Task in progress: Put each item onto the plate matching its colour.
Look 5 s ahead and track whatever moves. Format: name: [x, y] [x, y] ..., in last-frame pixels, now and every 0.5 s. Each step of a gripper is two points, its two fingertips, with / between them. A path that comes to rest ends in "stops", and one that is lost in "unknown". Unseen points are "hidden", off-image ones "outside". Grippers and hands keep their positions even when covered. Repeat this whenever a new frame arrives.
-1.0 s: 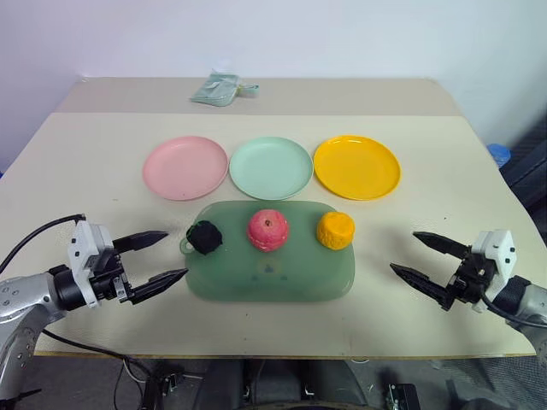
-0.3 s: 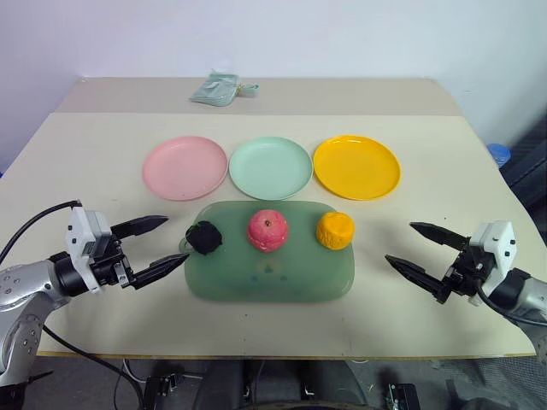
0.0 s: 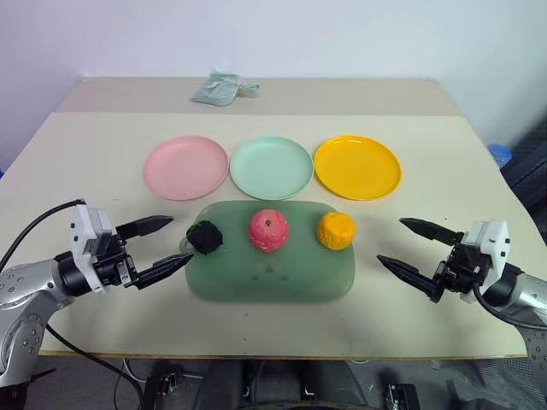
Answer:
dark mangosteen with green leaves: [204, 237] [204, 237] [204, 237] [204, 237] [202, 236] [221, 137] [255, 158] stops
pink round fruit: [268, 230] [268, 230] [268, 230] [268, 230] [268, 230] [273, 227] [273, 227] [271, 228] [275, 227] [274, 227] [272, 217]
left gripper: [174, 218]/[195, 253] [182, 204]/[206, 232] [183, 218]/[208, 243] [193, 223]/[219, 243] [203, 225]/[220, 235] [223, 124]/[239, 134] [259, 146]/[278, 151] [240, 138]/[271, 157] [238, 186]/[257, 219] [252, 202]/[265, 237] [262, 200]/[274, 232]
right gripper: [399, 220]/[376, 255] [355, 214]/[345, 262] [335, 204]/[329, 254] [334, 199]/[327, 248] [334, 200]/[327, 248] [338, 186]/[326, 234] [334, 180]/[321, 227] [339, 189]/[323, 233] [353, 216]/[336, 259] [381, 235]/[359, 277] [381, 231]/[357, 272]

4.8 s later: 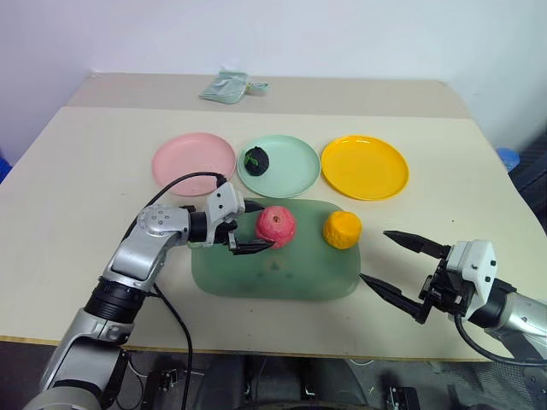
pink round fruit: [275, 226] [266, 200] [211, 175] [185, 164] [190, 164] [190, 165] [188, 166] stops
yellow round fruit: [342, 230] [340, 229] [342, 229] [344, 230] [342, 229] [341, 226] [342, 219] [343, 212] [348, 177] [354, 163] [351, 164]
left gripper: [266, 208]/[275, 243] [255, 184]/[270, 210] [202, 165]/[221, 178] [176, 156]/[198, 161] [179, 169]/[209, 182] [193, 200]/[219, 229] [200, 214]/[218, 252] [206, 228]/[217, 275] [215, 204]/[237, 242] [217, 190]/[246, 219] [202, 200]/[231, 227]
right gripper: [383, 232]/[359, 273] [377, 227]/[353, 269] [365, 216]/[344, 260] [355, 212]/[336, 255] [345, 206]/[327, 247] [336, 202]/[317, 236] [336, 198]/[318, 228] [336, 194]/[318, 219] [347, 161]/[326, 176] [365, 159]/[344, 168] [384, 184]/[359, 200]

